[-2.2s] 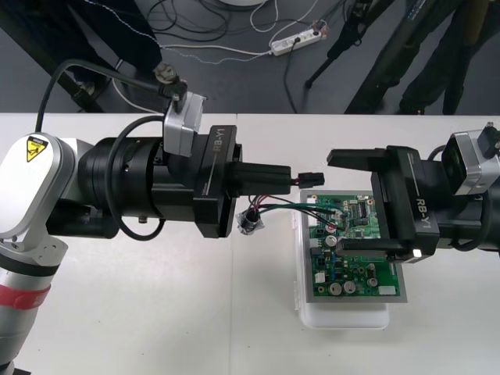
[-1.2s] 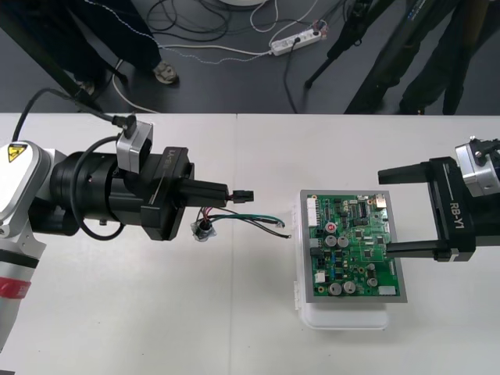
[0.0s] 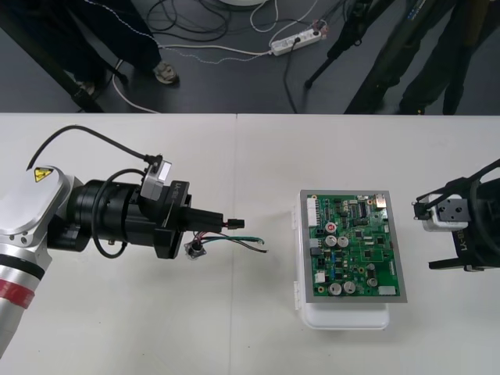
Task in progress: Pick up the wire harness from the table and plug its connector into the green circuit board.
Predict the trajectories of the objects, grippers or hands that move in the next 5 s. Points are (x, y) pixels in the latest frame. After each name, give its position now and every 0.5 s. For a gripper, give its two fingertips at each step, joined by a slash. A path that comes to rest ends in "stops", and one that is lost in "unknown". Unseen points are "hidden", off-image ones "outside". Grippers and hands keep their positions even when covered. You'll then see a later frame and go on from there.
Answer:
wire harness with black connector: (221, 239) (222, 251) (228, 256) (238, 256) (248, 256) (255, 258) (260, 259) (264, 258) (266, 256) (269, 255) (270, 254)
robot's left gripper: (218, 228)/(218, 228) (219, 244)/(220, 243) (223, 250)/(223, 249) (235, 254)/(235, 253) (245, 255)/(245, 255) (249, 256)/(249, 255) (258, 258)/(258, 257) (267, 258)/(267, 257) (274, 255)/(274, 254) (281, 258)/(282, 257) (282, 255)/(282, 254)
robot's right gripper: (430, 258)/(420, 202) (441, 267)/(430, 213) (429, 284)/(419, 233) (420, 269)/(413, 219) (416, 270)/(408, 221) (405, 270)/(398, 220) (403, 267)/(397, 218) (399, 267)/(393, 218) stops

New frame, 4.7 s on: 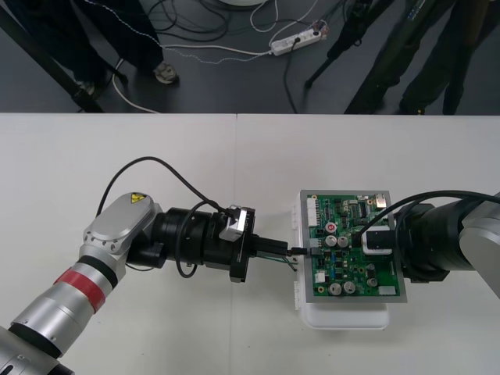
robot's left gripper: (282, 256)/(282, 255) (283, 254)/(283, 253) (284, 255)/(284, 255) (285, 254)/(285, 254) (286, 256)/(286, 255) (286, 256)/(286, 255) (286, 257)/(286, 256) (290, 257)/(291, 256) (293, 256)/(293, 255) (293, 256)/(293, 255) (292, 268)/(294, 238)

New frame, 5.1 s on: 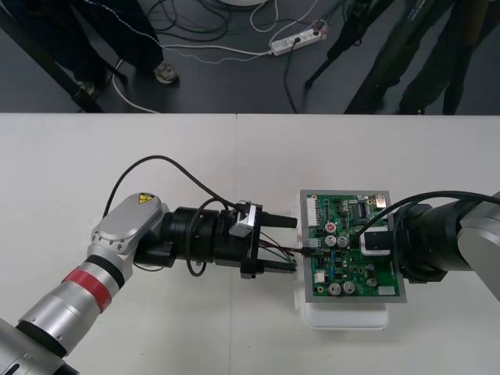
robot's left gripper: (290, 271)/(292, 233) (261, 265)/(264, 216) (220, 254)/(227, 206) (192, 225)/(203, 176) (159, 226)/(174, 168) (127, 229)/(147, 169) (118, 229)/(140, 165) (115, 236)/(138, 172) (116, 242)/(139, 179) stops
robot's right gripper: (397, 267)/(391, 218) (397, 267)/(391, 218) (403, 271)/(395, 221) (421, 266)/(409, 216) (442, 248)/(426, 195) (434, 250)/(415, 190) (432, 251)/(412, 187) (439, 243)/(421, 178) (441, 241)/(423, 176) (442, 246)/(423, 180) (442, 247)/(423, 181)

